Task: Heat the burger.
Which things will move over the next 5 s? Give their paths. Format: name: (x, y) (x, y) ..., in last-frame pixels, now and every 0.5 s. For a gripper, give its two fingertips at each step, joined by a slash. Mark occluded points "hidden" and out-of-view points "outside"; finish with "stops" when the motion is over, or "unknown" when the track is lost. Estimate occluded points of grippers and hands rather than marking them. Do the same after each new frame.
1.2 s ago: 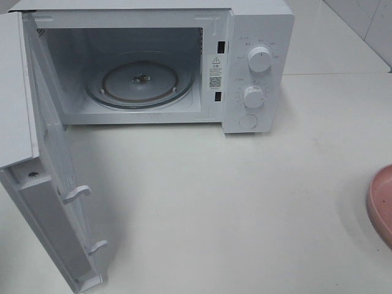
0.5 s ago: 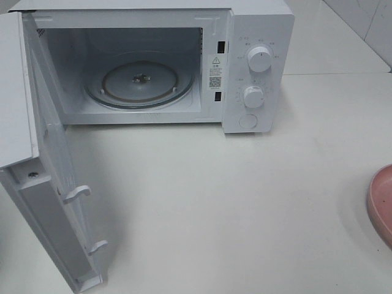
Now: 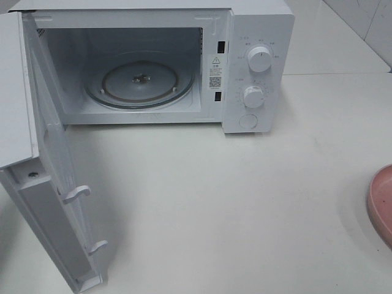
white microwave door: (44, 145) (44, 145) (77, 131) (113, 105) (125, 87) (126, 78) stops
black robot gripper: outside outside (47, 110)/(47, 141) (97, 86)/(106, 111) (137, 73)/(160, 91) (174, 63)/(206, 79) (196, 61)/(229, 76) (204, 60)/(237, 74) (196, 88)/(214, 109) (168, 123)/(164, 154) outside

